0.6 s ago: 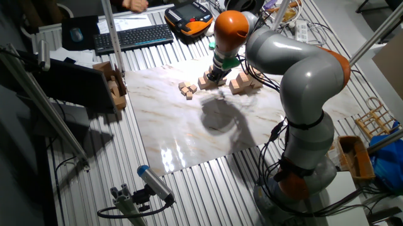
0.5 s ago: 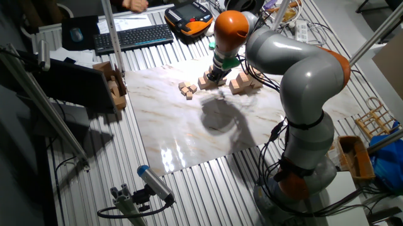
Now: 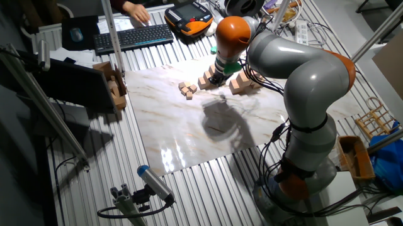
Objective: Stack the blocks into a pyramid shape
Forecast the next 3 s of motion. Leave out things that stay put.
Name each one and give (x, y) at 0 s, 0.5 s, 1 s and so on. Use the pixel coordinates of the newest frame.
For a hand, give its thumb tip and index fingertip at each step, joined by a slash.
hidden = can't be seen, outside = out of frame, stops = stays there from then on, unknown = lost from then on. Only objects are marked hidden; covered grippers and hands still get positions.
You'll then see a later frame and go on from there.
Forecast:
human hand: (139, 21)/(145, 23) (143, 27)/(149, 28) (145, 31)/(151, 33) stops

